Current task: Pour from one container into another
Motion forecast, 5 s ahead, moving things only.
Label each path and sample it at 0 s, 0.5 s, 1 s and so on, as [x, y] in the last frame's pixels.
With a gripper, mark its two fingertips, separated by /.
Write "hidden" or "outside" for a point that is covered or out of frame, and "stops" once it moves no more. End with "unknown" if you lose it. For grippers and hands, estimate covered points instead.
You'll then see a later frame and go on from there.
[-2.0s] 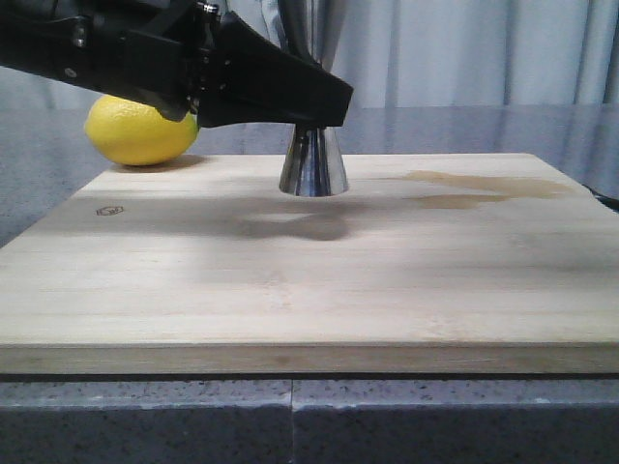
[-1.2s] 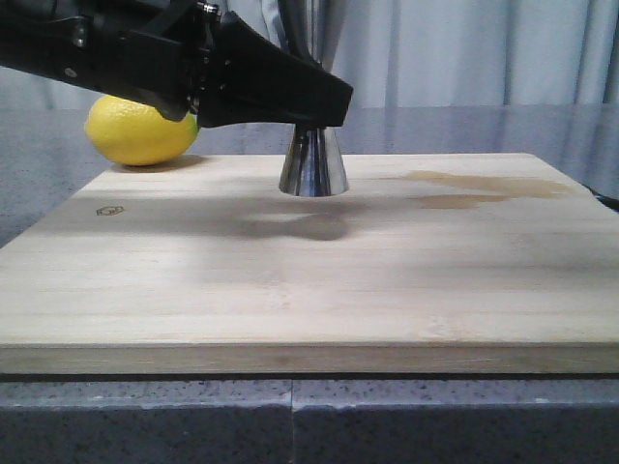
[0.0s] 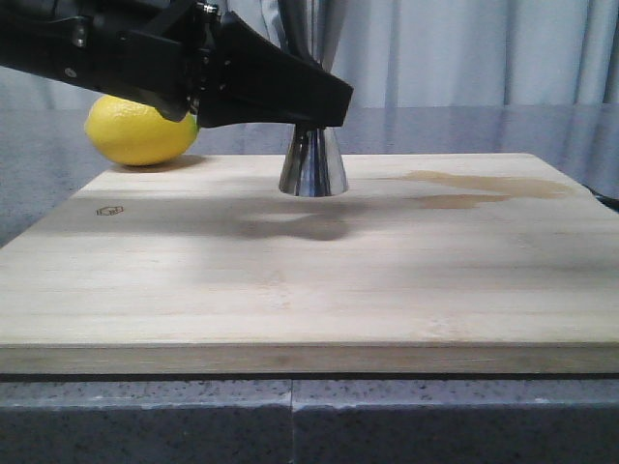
robot's right gripper: outside outside outside outside outside outside outside outside outside [410, 18]/outside [437, 69]/[469, 56]

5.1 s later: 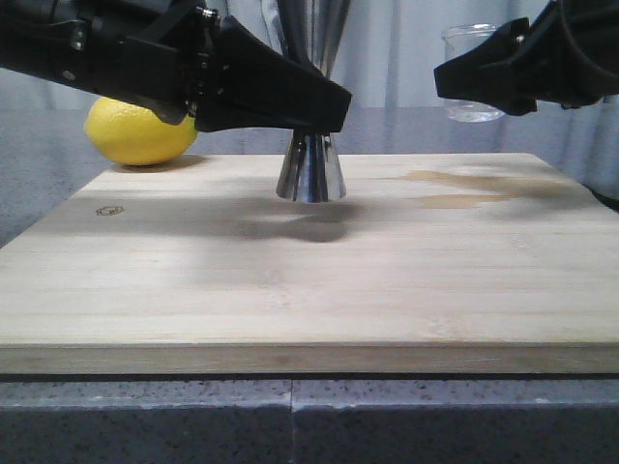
steel double-cone jigger: [311, 99] [311, 99] [311, 99] [311, 99] [311, 99] [311, 99] [311, 99] [302, 95] [293, 92] [278, 85] [259, 75]
small clear glass beaker: [474, 73] [457, 128] [453, 137] stops
robot's left gripper: [345, 110]/[346, 112] [344, 111]/[346, 113] [344, 111]/[346, 113] [344, 111]/[346, 113] [344, 111]/[346, 113] [344, 111]/[346, 113] [344, 111]/[346, 113] [344, 111]/[346, 113] [338, 110]/[340, 112] [295, 93]/[296, 95] [278, 87]/[279, 90]
robot's right gripper: [443, 76]/[474, 63] [424, 131]/[453, 122] [421, 138]/[450, 130] [422, 138]/[451, 130] [421, 140]/[453, 131] [418, 141]/[456, 131] [425, 123]/[469, 115] [429, 78]/[475, 71] outside outside outside

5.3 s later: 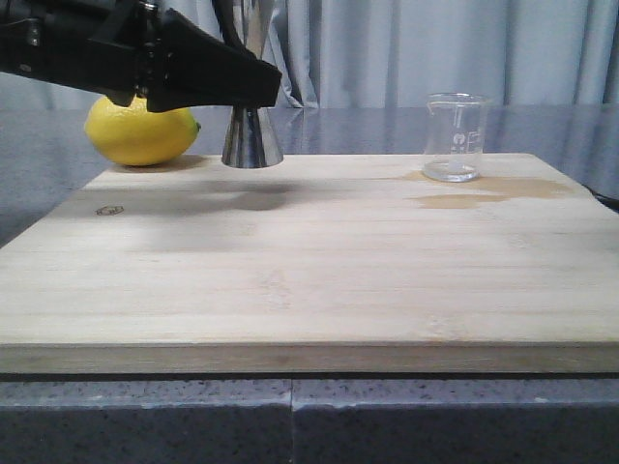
steel double-cone jigger: [248, 69] [246, 81] [245, 93] [243, 104] [241, 112] [238, 120] [237, 124] stops
robot's left gripper: [278, 87]/[279, 90] [275, 102]/[276, 106] [272, 114]/[273, 118] [273, 121]/[275, 125] [269, 138]/[271, 142] [268, 145]/[269, 149] [268, 146]/[269, 150] [265, 153]/[268, 163] [263, 142]/[267, 153] [214, 138]/[216, 146] [139, 56]/[139, 56]

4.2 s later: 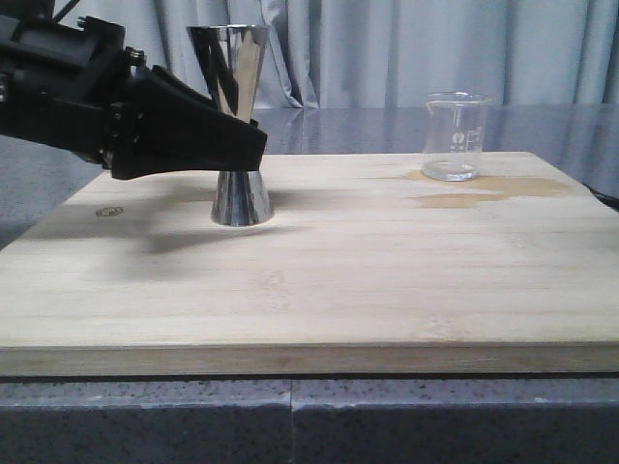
robot's left gripper: [258, 140]/[261, 151] [191, 116]/[191, 124] outside outside stops

